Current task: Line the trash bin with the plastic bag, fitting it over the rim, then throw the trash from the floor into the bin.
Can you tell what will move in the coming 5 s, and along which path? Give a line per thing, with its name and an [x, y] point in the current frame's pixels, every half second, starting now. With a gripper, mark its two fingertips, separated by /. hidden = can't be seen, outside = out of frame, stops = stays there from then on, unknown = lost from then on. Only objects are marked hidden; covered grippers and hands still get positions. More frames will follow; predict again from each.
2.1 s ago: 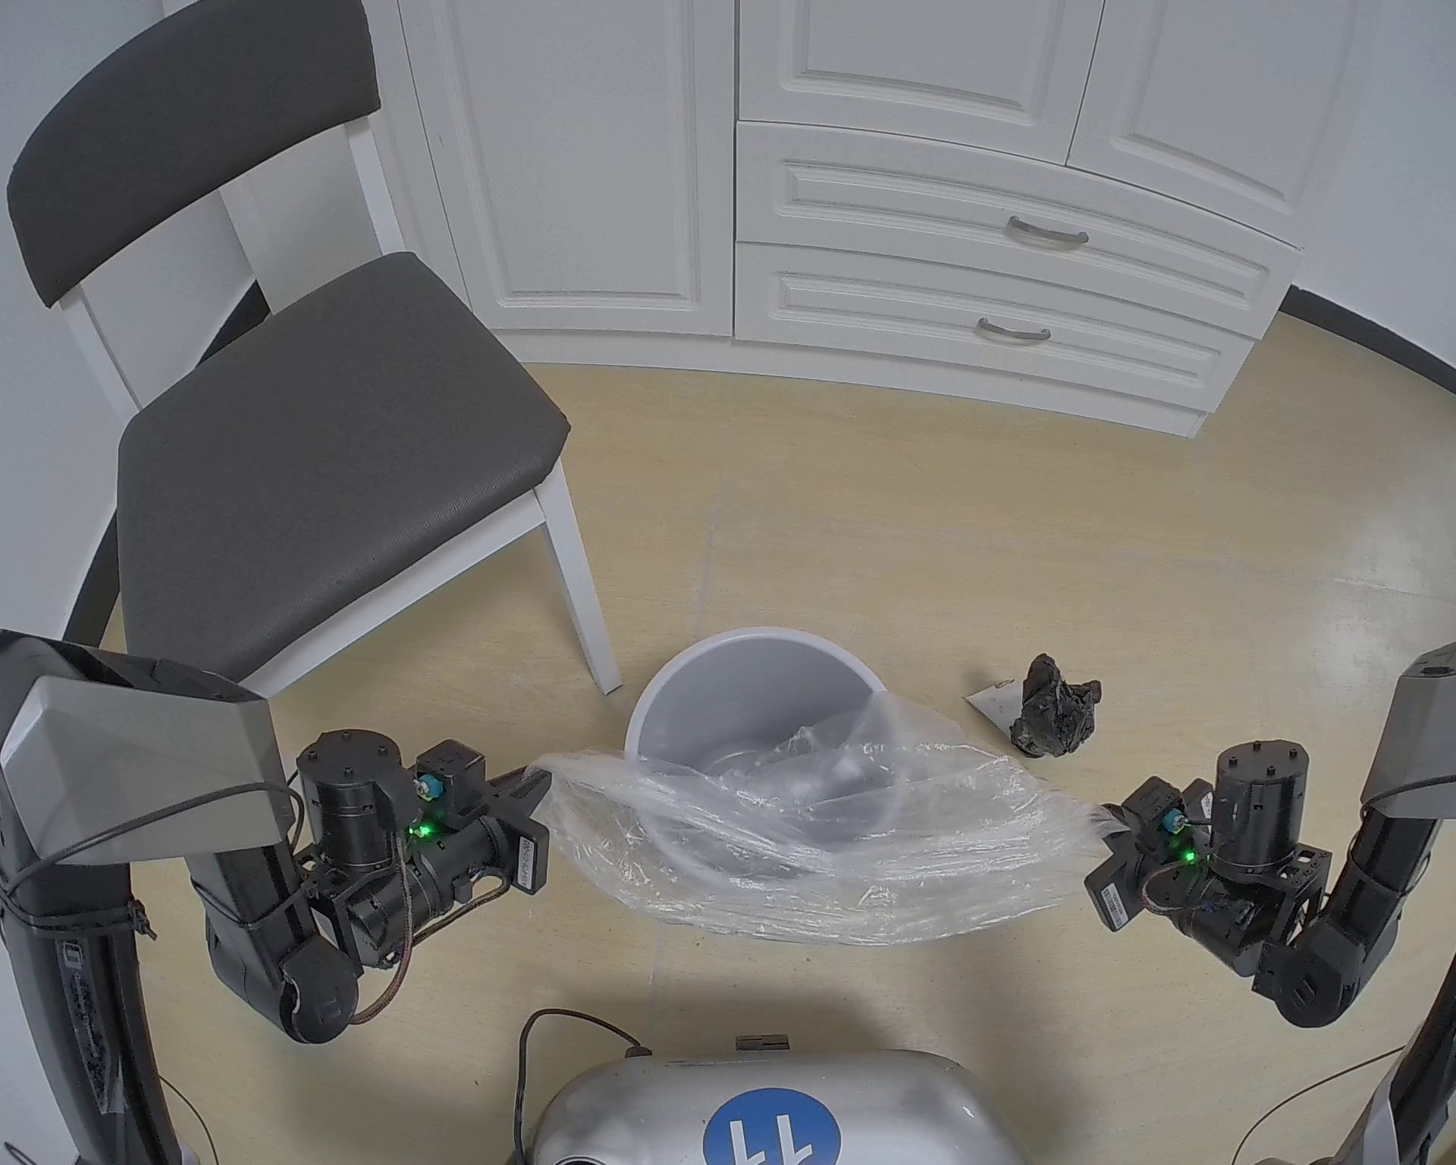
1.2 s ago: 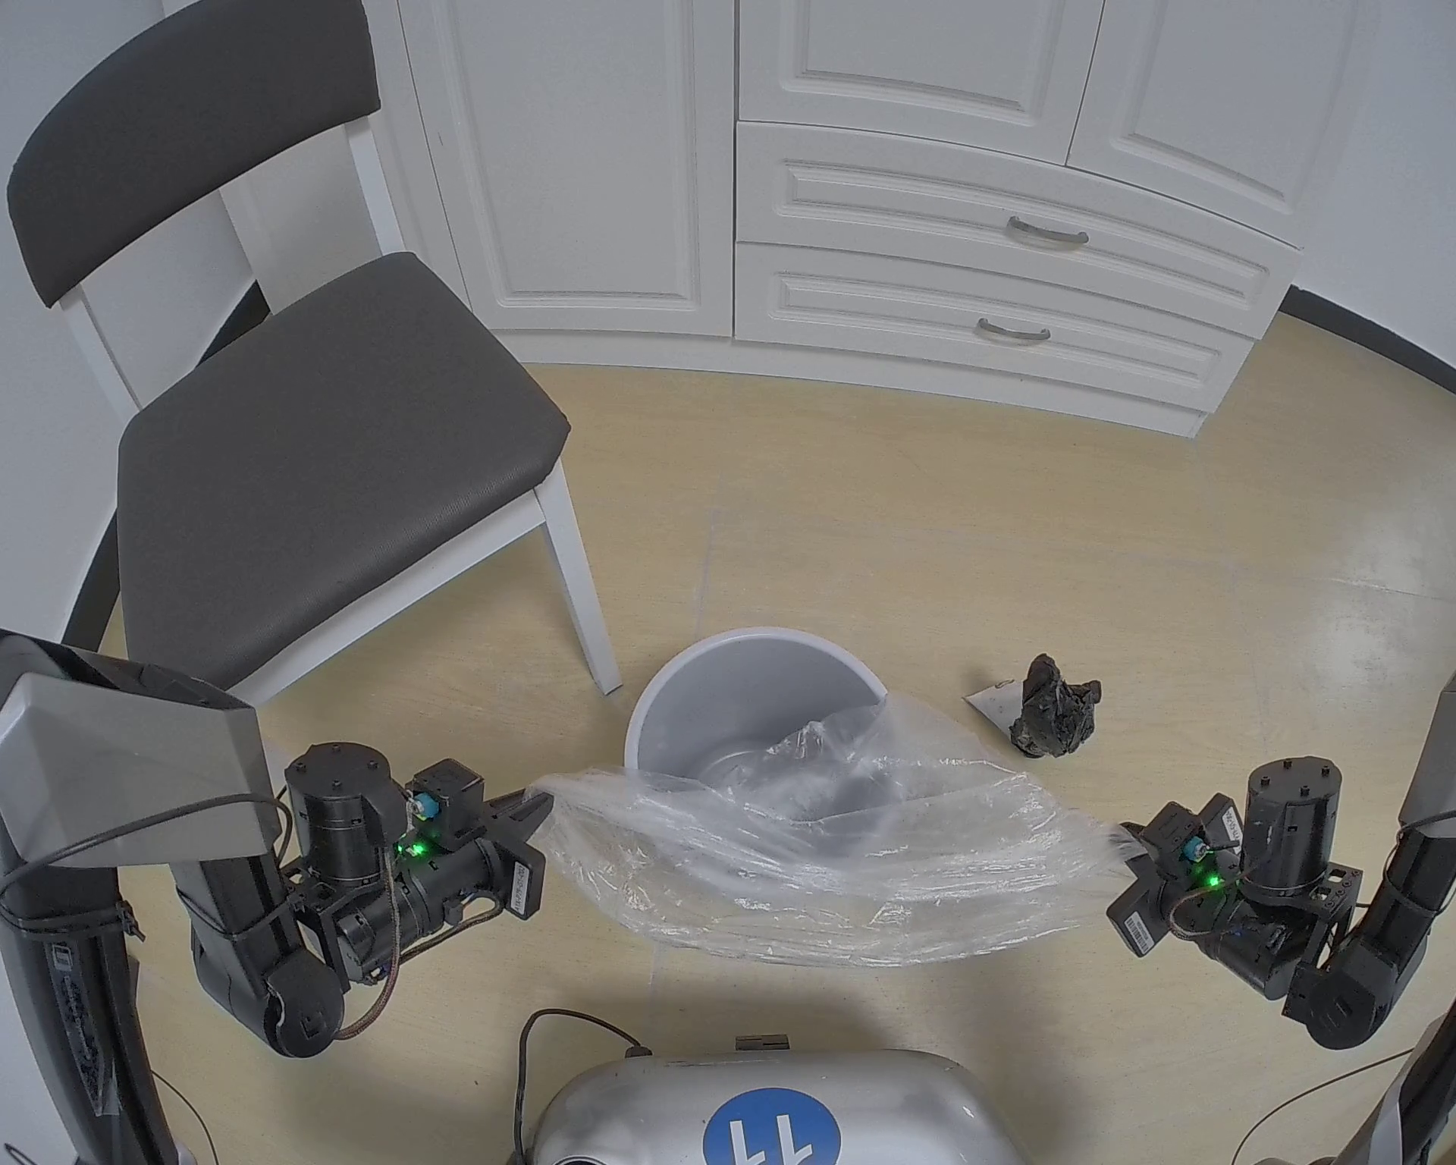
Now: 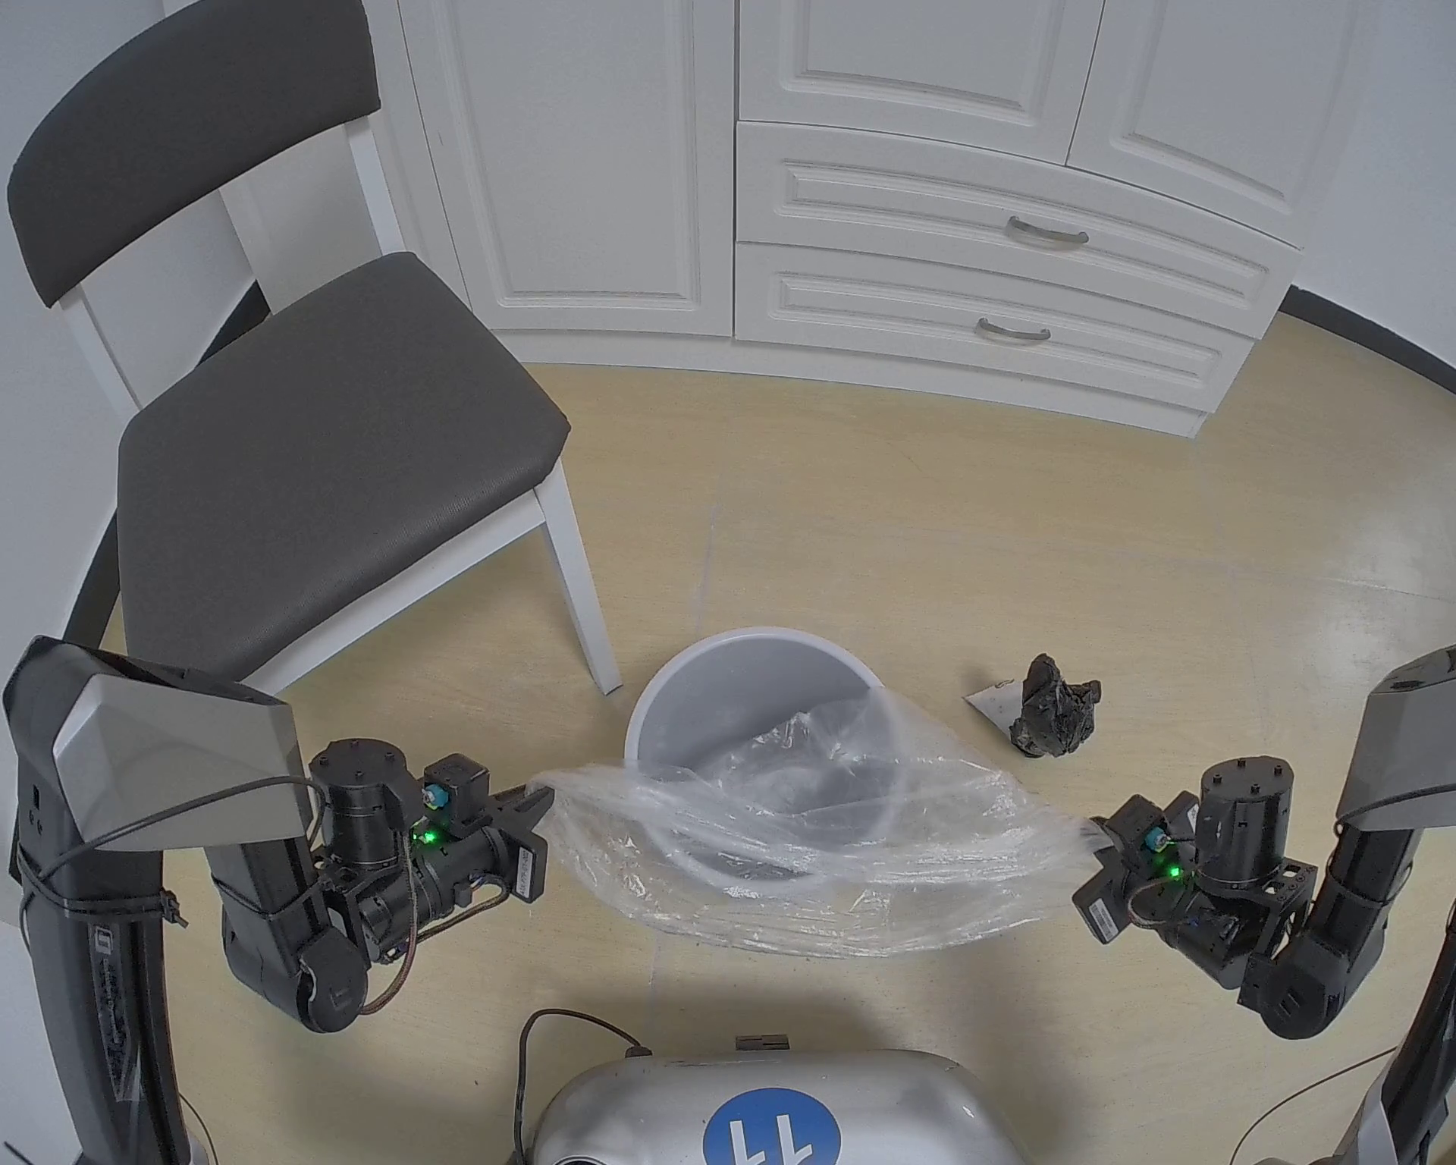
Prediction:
clear plastic bag: [819, 835] [803, 819] [798, 819] [803, 828] [812, 831] [824, 827] [838, 799] [819, 812] [809, 810] stops
robot's left gripper: [541, 792]/[547, 794] [554, 755]/[560, 757] [559, 754]/[565, 756] [557, 754]/[562, 756] [556, 755]/[561, 757] [554, 756]/[559, 758] [551, 745]/[557, 747] [565, 753]/[570, 755] [555, 733]/[561, 734] [550, 720]/[556, 722] [511, 723]/[615, 750]
robot's right gripper: [1090, 830]/[1095, 826] [1059, 829]/[1063, 825] [1046, 838]/[1065, 824] [1026, 878]/[1115, 801] [1023, 855]/[1113, 768] [1050, 836]/[1135, 761] [1110, 777]/[1206, 707] [1050, 848]/[1143, 770] [1037, 797]/[1129, 739] [1010, 840]/[1105, 765] [972, 892]/[1070, 802]

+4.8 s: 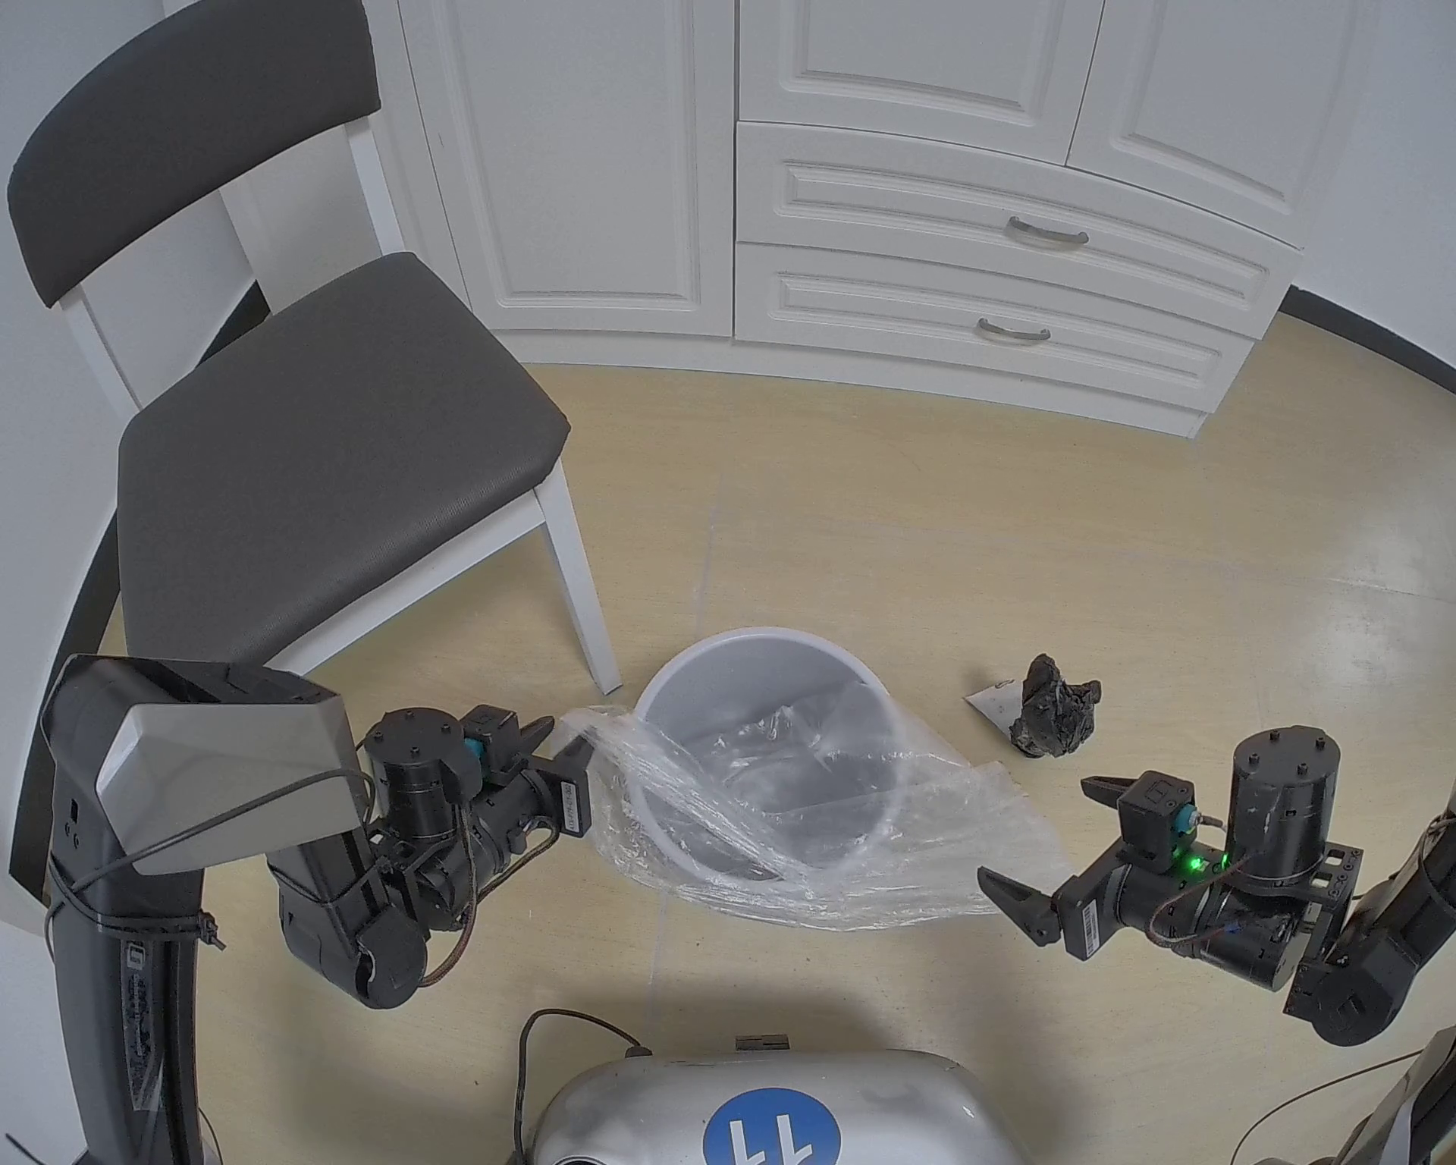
clear plastic bag: [801, 810] [796, 812] [794, 812] [792, 812] [792, 812] [792, 812] [780, 811] [766, 793] [746, 751] [731, 741] [744, 727]
robot's left gripper: [547, 725]/[587, 735] [527, 744]/[630, 788] [490, 705]/[591, 775] [300, 452]/[427, 478] [177, 373]/[307, 376] [169, 386]/[297, 391] [153, 400]/[277, 404] [160, 405]/[285, 413] [180, 418]/[305, 431] [187, 425]/[312, 439] [187, 426]/[312, 441]
robot's right gripper: [987, 873]/[1085, 788] [952, 877]/[1051, 778] [887, 876]/[981, 759] [812, 891]/[902, 763] [785, 909]/[863, 791] [768, 909]/[840, 802] [794, 826]/[805, 811] [761, 655]/[765, 651] [746, 560]/[751, 557] [748, 555]/[754, 553] [792, 523]/[797, 522]

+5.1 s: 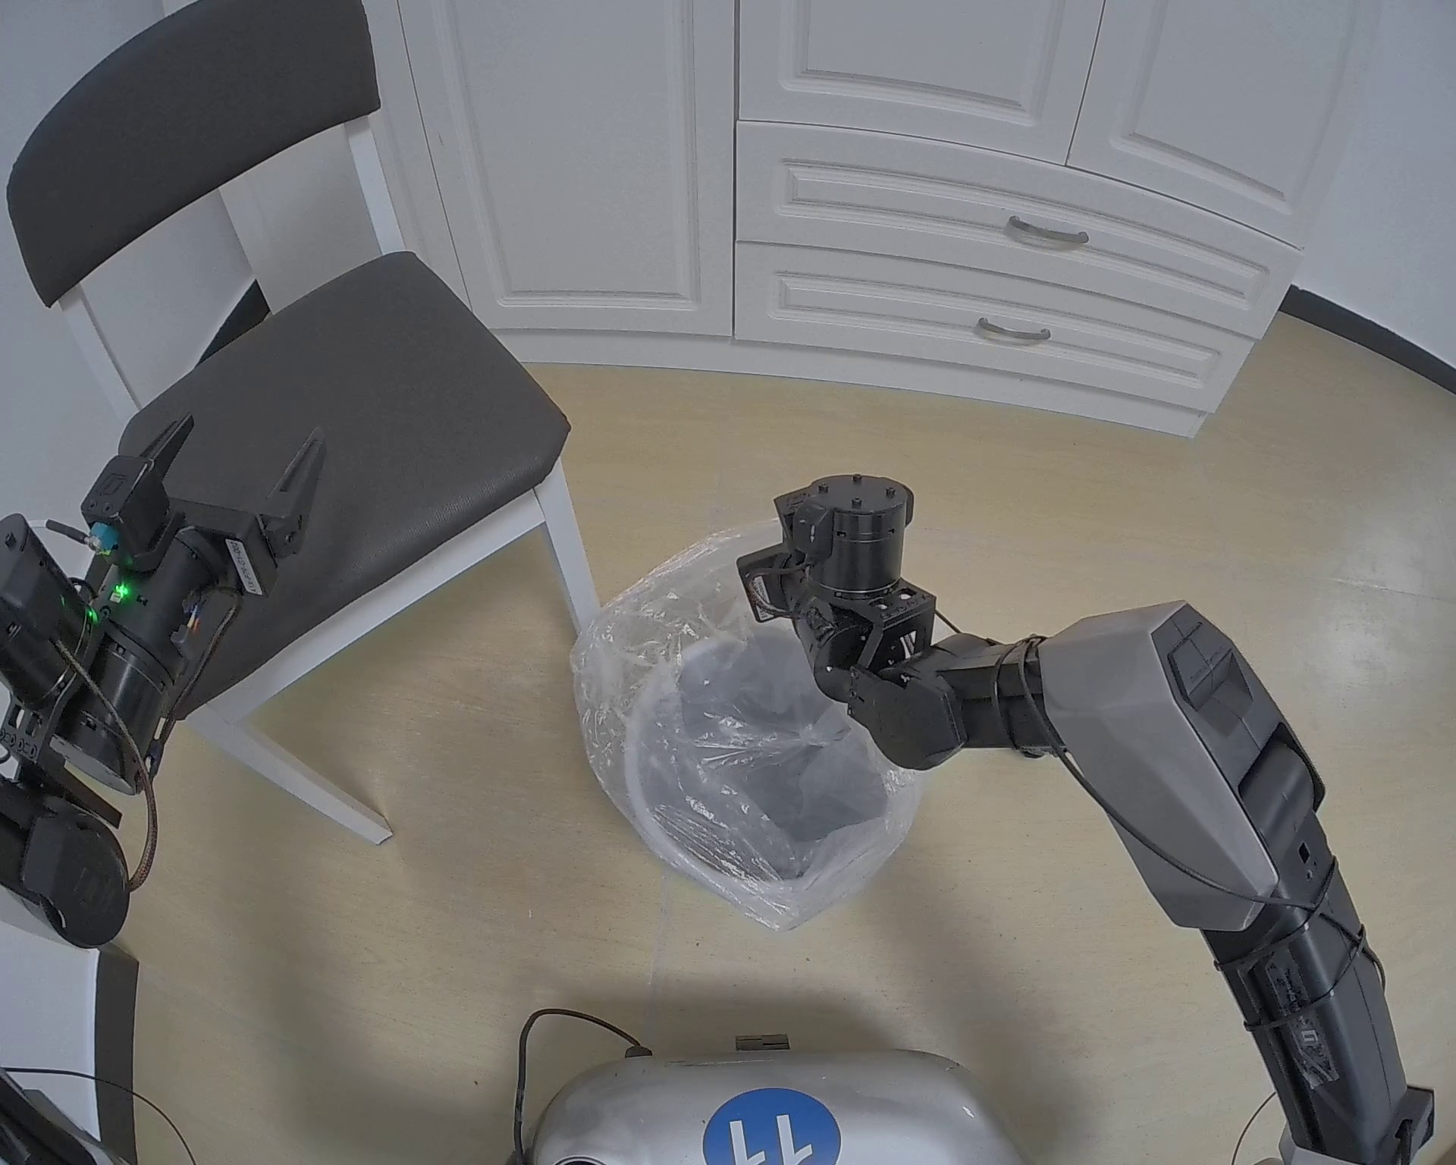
clear plastic bag: [749, 724] [737, 726] [769, 746] stops
robot's left gripper: [187, 426]/[312, 441] [189, 428]/[314, 442] [185, 425]/[310, 439] [189, 428]/[315, 444] [252, 455]/[383, 484] [319, 500]/[456, 547] [359, 512]/[499, 565] [395, 528]/[532, 582] [412, 538]/[546, 591] [440, 572]/[569, 626] [503, 662]/[620, 710]
robot's right gripper: [794, 523]/[800, 521] [742, 515]/[840, 482] [761, 552]/[878, 493] [866, 731]/[970, 631] [897, 768]/[1013, 685] [865, 794]/[984, 726] [918, 725]/[924, 722] [927, 667]/[932, 666] [966, 645]/[971, 644] [913, 646]/[976, 638] [895, 714]/[1008, 681]

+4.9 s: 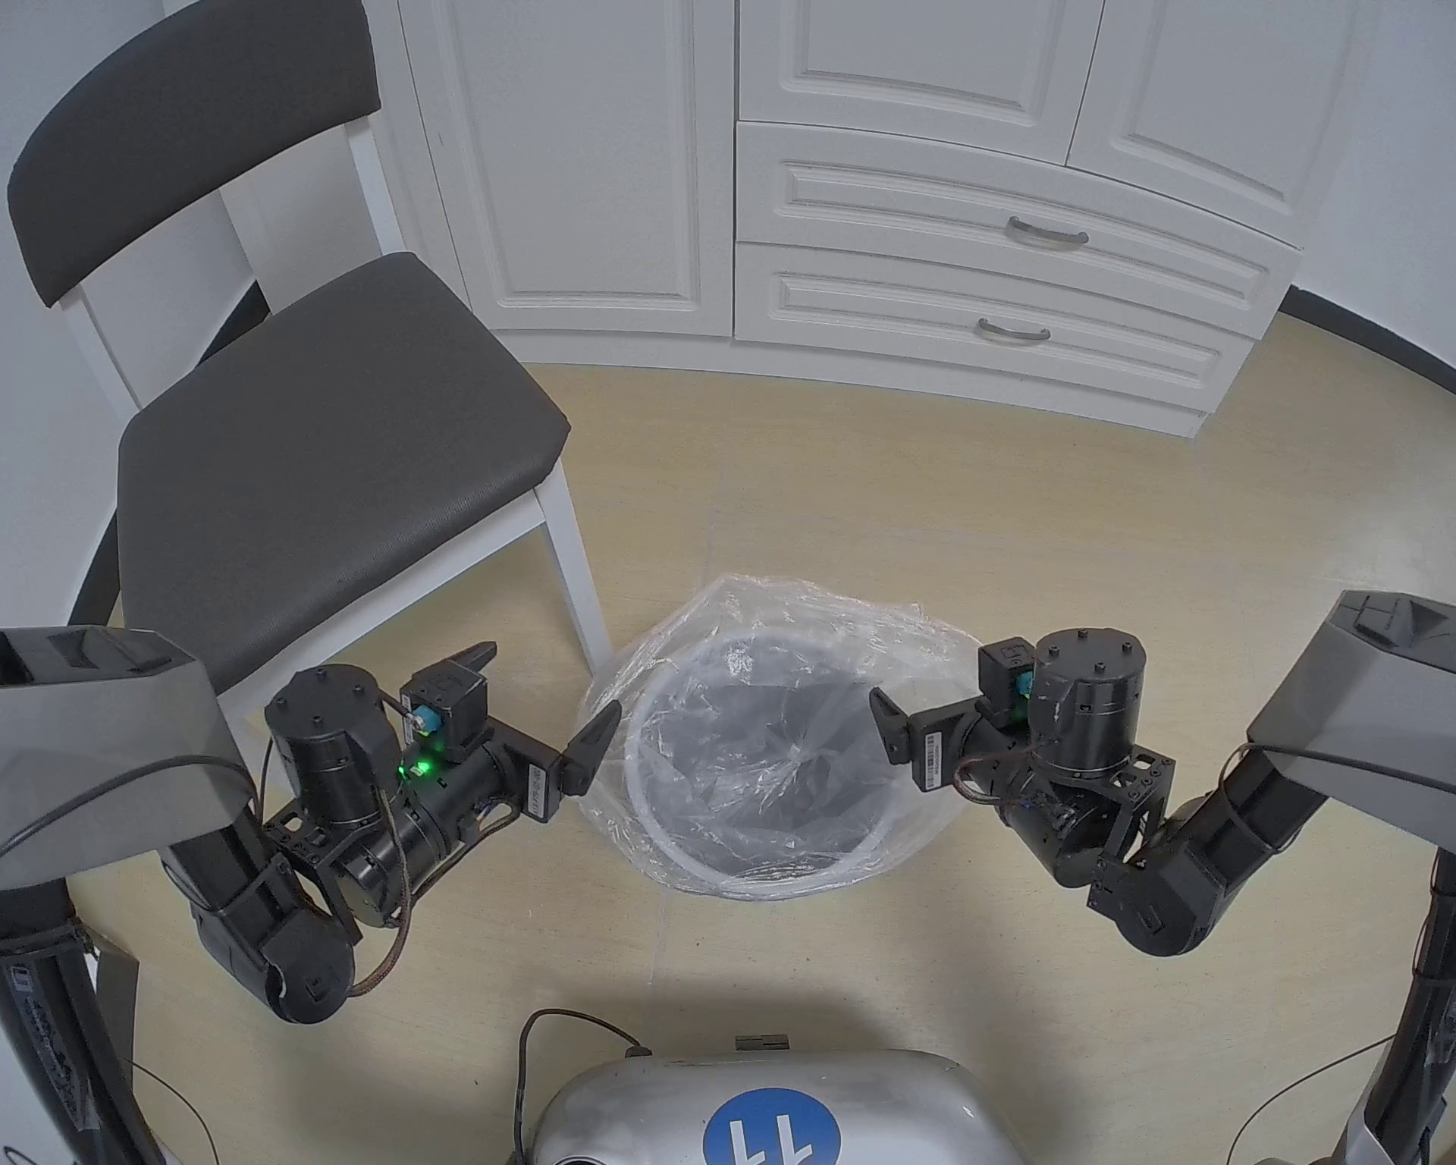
clear plastic bag: [771, 735] [770, 737] [769, 736] [769, 735] [770, 735] [771, 735] [776, 735] [771, 753] [769, 778] stops
robot's left gripper: [492, 654]/[610, 709] [524, 667]/[633, 702] [510, 683]/[611, 710] [488, 655]/[588, 671] [505, 664]/[608, 683] [524, 678]/[624, 696] [512, 669]/[603, 666] [511, 684]/[600, 674] [507, 742]/[596, 742] [489, 697]/[585, 703] [516, 701]/[621, 729]
robot's right gripper: [884, 693]/[1000, 661] [896, 684]/[1004, 678] [881, 651]/[981, 666] [868, 604]/[961, 639] [878, 673]/[982, 681] [908, 661]/[1010, 667] [924, 660]/[1018, 671] [916, 666]/[1004, 685] [927, 700]/[1014, 715] [935, 683]/[1033, 685] [840, 741]/[954, 716]

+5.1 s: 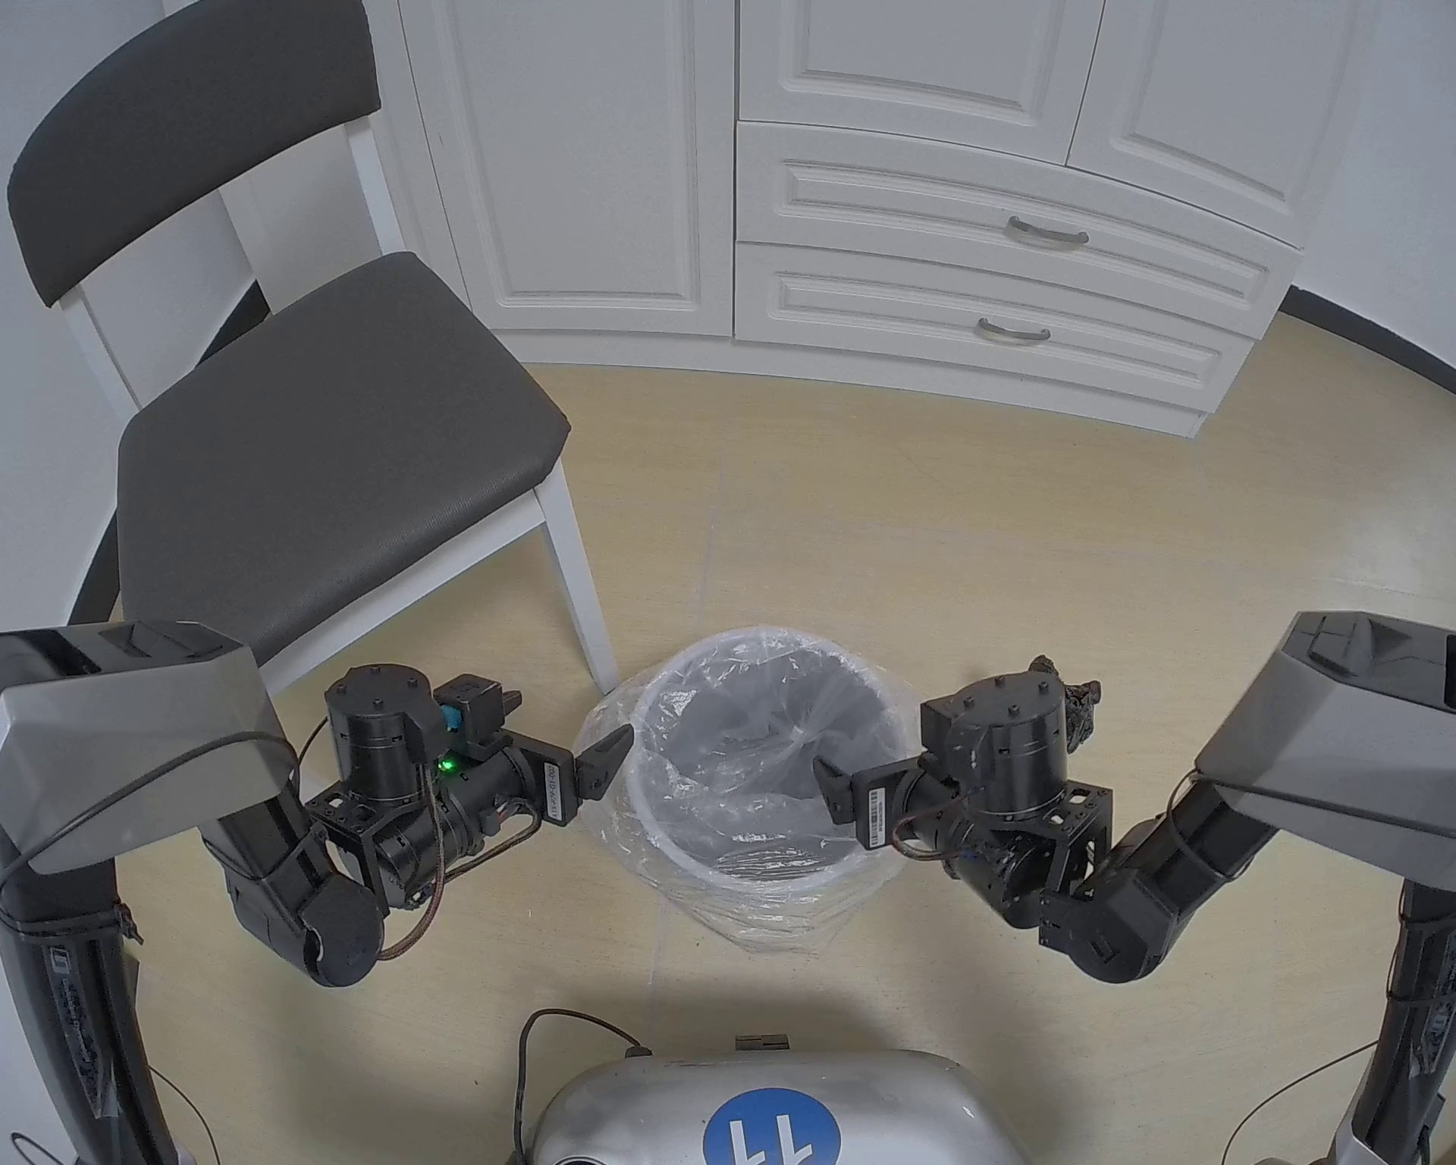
robot's left gripper: [517, 701]/[623, 732] [513, 673]/[623, 705] [517, 669]/[630, 703] [517, 662]/[631, 696] [517, 661]/[631, 695] [518, 660]/[632, 694] [519, 662]/[633, 696] [520, 662]/[634, 696] [521, 662]/[634, 696] [520, 670]/[630, 701] [525, 727]/[628, 757]
robot's right gripper: [826, 760]/[942, 731] [777, 811]/[892, 778] [739, 904]/[854, 855] [735, 768]/[857, 744] [753, 759]/[865, 743] [711, 855]/[826, 820] [691, 891]/[806, 852] [691, 909]/[801, 870] [688, 886]/[801, 852] [689, 863]/[809, 828] [766, 763]/[892, 732]

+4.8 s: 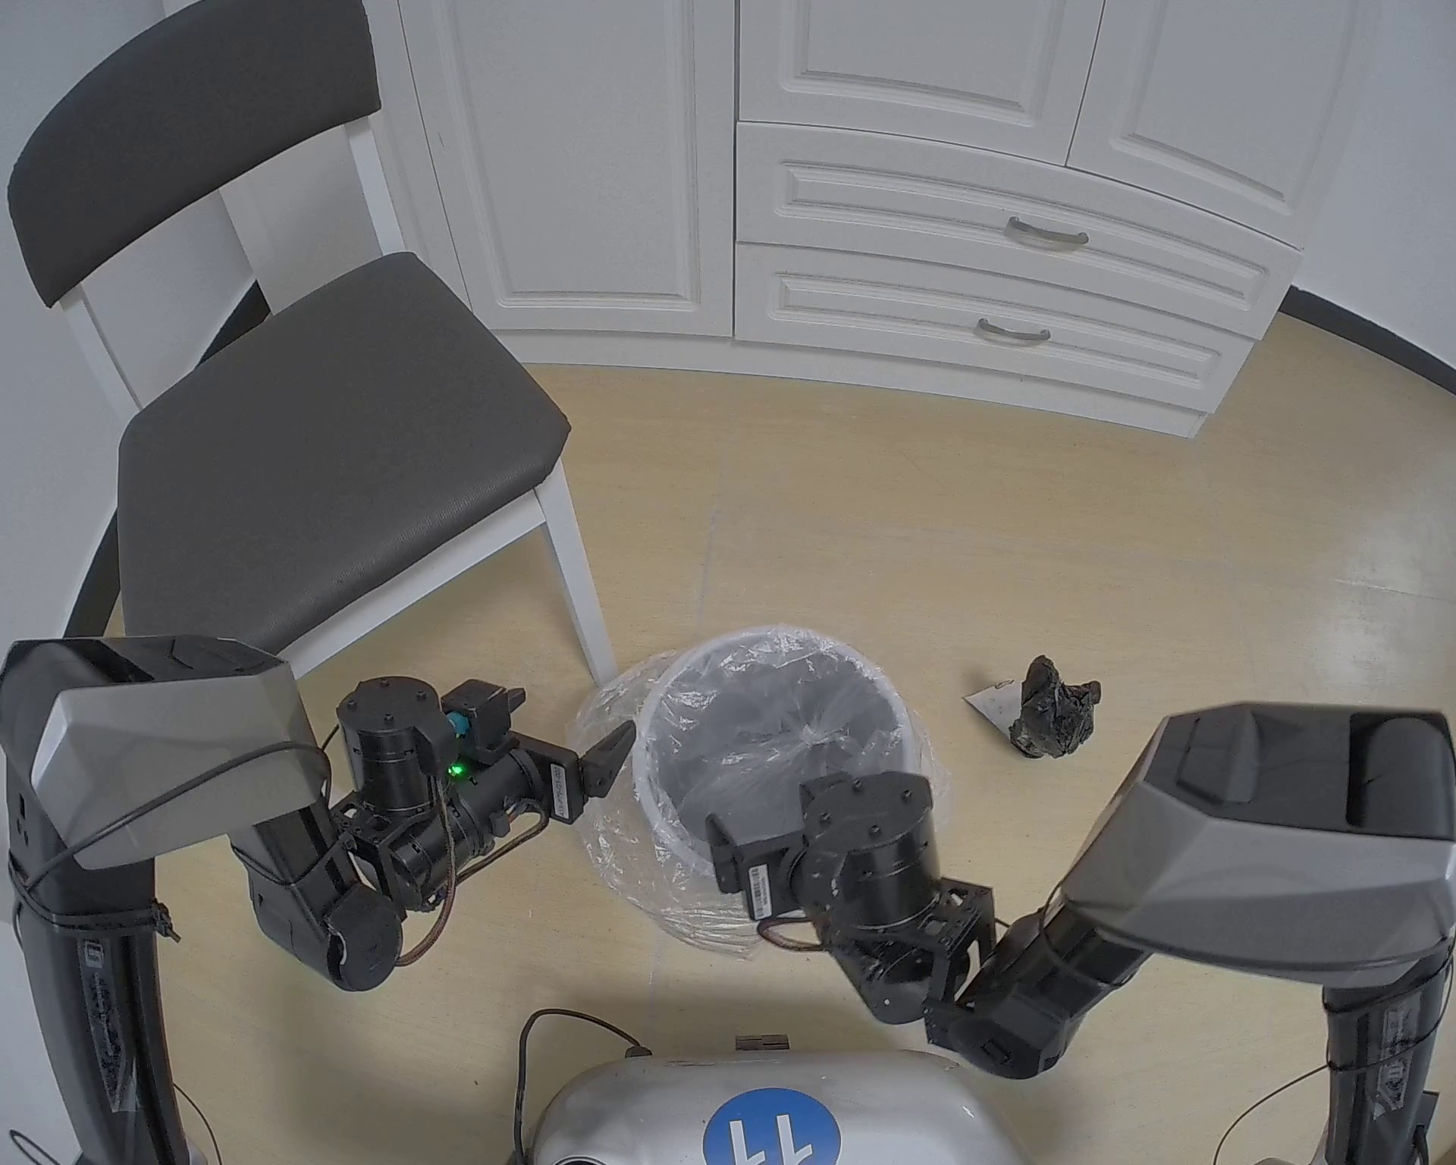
robot's left gripper: [520, 698]/[625, 728] [515, 772]/[617, 801] [532, 784]/[625, 806] [526, 761]/[613, 778] [536, 765]/[627, 784] [513, 746]/[609, 766] [507, 731]/[604, 751] [507, 731]/[604, 751] [499, 731]/[595, 751] [479, 726]/[573, 742] [475, 738]/[565, 752]
robot's right gripper: [718, 820]/[843, 785] [847, 683]/[973, 657] [888, 652]/[1012, 632] [921, 702]/[1032, 671] [953, 766]/[1052, 725] [909, 790]/[1004, 759] [875, 793]/[964, 768] [893, 808]/[979, 784] [929, 792]/[1017, 769] [960, 777]/[1047, 754] [925, 805]/[1014, 775]

